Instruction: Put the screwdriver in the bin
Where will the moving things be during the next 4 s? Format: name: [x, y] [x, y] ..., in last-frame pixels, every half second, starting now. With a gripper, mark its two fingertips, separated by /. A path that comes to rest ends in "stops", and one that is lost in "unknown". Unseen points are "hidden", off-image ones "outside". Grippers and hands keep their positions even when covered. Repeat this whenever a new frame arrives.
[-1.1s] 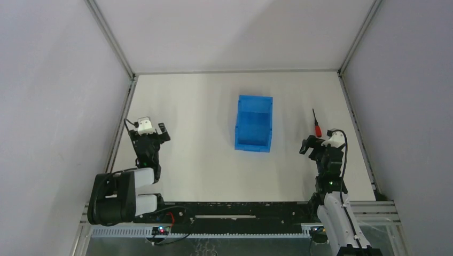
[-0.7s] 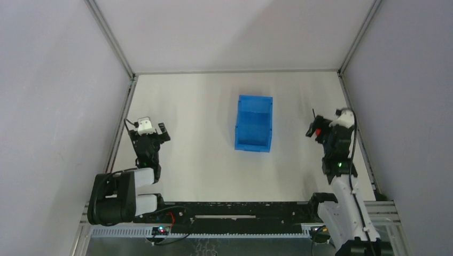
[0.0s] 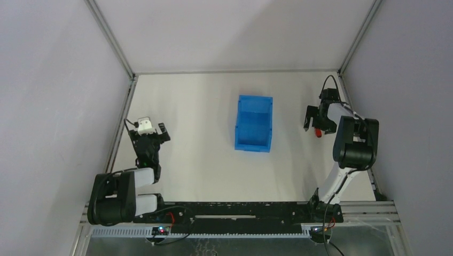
red-handled screwdriver: [316, 124] [316, 123] [326, 104] [283, 94] [253, 107] [252, 125] stops
right gripper: [306, 129]/[326, 133] [312, 129]/[319, 131] [321, 112]/[328, 114] [280, 104]/[288, 105] [252, 116]/[259, 115] [250, 132]/[258, 130] [247, 129]/[264, 127] [261, 114]/[286, 114] [295, 106]/[322, 108]

